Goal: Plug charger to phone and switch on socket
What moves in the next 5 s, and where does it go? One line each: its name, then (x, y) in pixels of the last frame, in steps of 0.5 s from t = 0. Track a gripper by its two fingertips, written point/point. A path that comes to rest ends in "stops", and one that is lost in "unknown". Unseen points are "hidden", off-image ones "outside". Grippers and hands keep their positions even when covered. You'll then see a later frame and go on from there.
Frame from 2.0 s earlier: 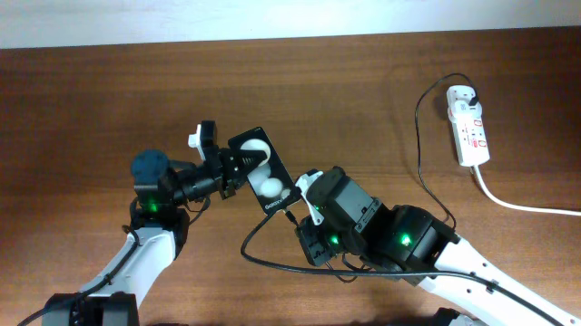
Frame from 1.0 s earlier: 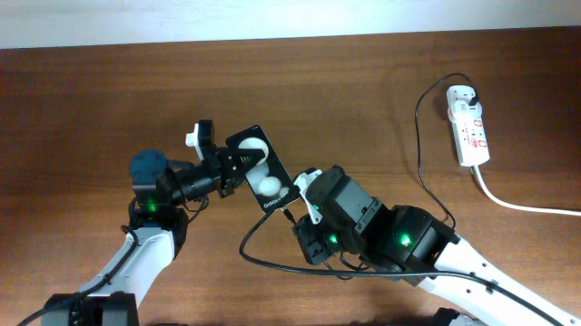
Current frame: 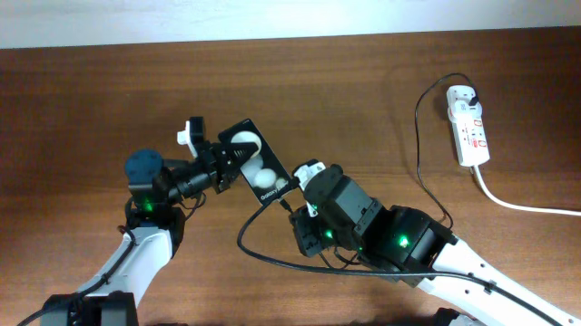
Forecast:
black Galaxy phone: (256, 162) (262, 172) (259, 171) (257, 172) (256, 172) (256, 171) (256, 171) (256, 171) (255, 171) (254, 170) (252, 168)
robot's right gripper: (293, 217)/(293, 217) (294, 226)/(295, 226) (297, 230)/(298, 229) (291, 226)/(292, 226) (293, 234)/(294, 234) (291, 234)/(292, 234) (289, 237)/(289, 237) (289, 237)/(289, 237) (289, 236)/(290, 236) (284, 233)/(284, 232) (280, 232)/(280, 232)

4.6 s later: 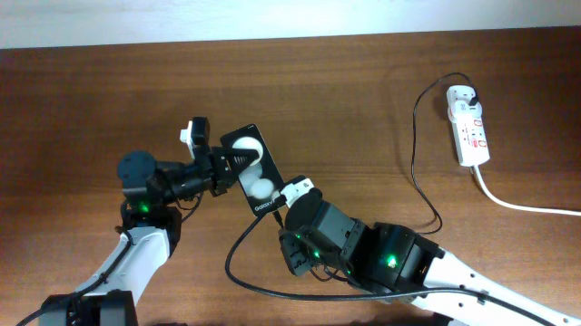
black Galaxy phone: (253, 169) (251, 167) (250, 166) (258, 171) (281, 162) (301, 145) (304, 153) (305, 157) stops
black charger cable: (384, 196) (382, 195) (380, 195) (382, 195) (388, 194) (393, 191) stops
robot's left gripper: (258, 156)/(258, 156) (256, 155)/(256, 155) (253, 153)/(253, 152) (261, 165)/(261, 165) (279, 158)/(279, 158) (308, 126)/(308, 126) (307, 142)/(310, 141) (306, 144)/(321, 141) (291, 147)/(317, 142) (224, 142)/(264, 134) (160, 178)/(214, 170)
robot's right gripper: (283, 233)/(284, 232) (280, 232)/(280, 232) (276, 228)/(276, 228) (281, 222)/(291, 217) (347, 231)/(367, 220) (358, 233)/(378, 223) (358, 233)/(378, 223) (358, 235)/(381, 224) (347, 244)/(396, 220) stops

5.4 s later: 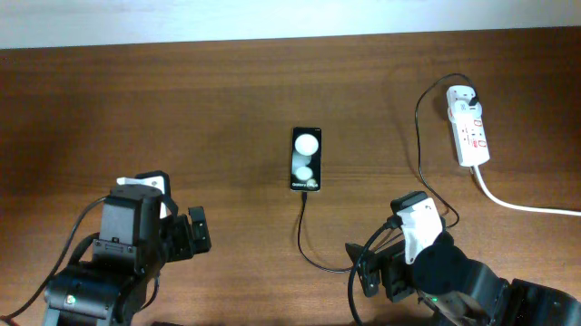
robot's left gripper: (149, 228)/(202, 218) (131, 238)/(185, 223) (107, 275)/(162, 253) (97, 302)/(154, 283) (92, 324)/(149, 310) outside/(141, 313) outside/(112, 310) (111, 239)/(145, 211) (130, 224)/(162, 201) stops
robot's right gripper: (349, 246)/(398, 222) (328, 242)/(377, 220) (363, 212)/(414, 217) (375, 208)/(426, 218) (391, 204)/(440, 222) (403, 201)/(450, 223) (403, 203)/(451, 225) (405, 210)/(454, 231) (405, 210)/(454, 230) (416, 211)/(451, 227) (478, 166)/(478, 166)

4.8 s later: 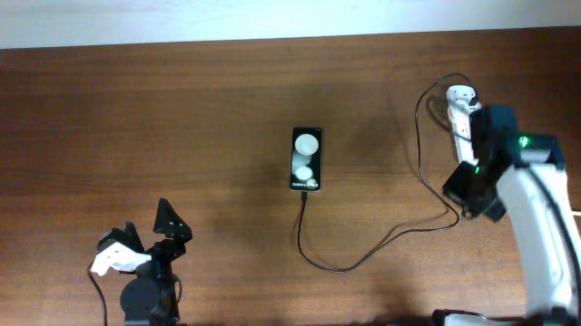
robot's right gripper: (466, 207)/(466, 207) (498, 132)/(498, 132) (486, 126)/(486, 126) (479, 122)/(479, 122) (474, 123)/(474, 123) (493, 110)/(493, 111) (482, 115)/(482, 115) (479, 120)/(479, 120) (467, 133)/(467, 133) (496, 107)/(496, 107) (474, 138)/(474, 138)

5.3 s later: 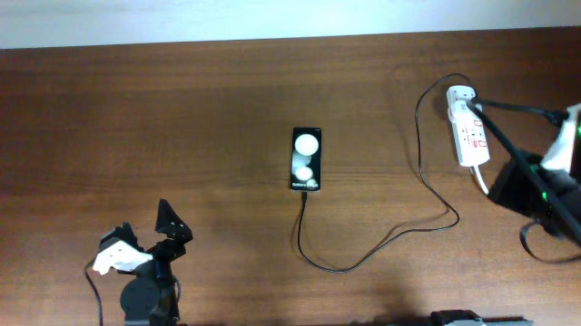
robot's left gripper: (127, 224)/(162, 202) (139, 211)/(189, 208) stops
robot's right gripper: (504, 172)/(505, 172) (512, 195)/(512, 195) (520, 260)/(520, 260) (464, 234)/(526, 248) (427, 201)/(480, 199) (416, 195)/(467, 189) (408, 195)/(460, 185) (406, 194)/(456, 186) (408, 196)/(455, 194) stops

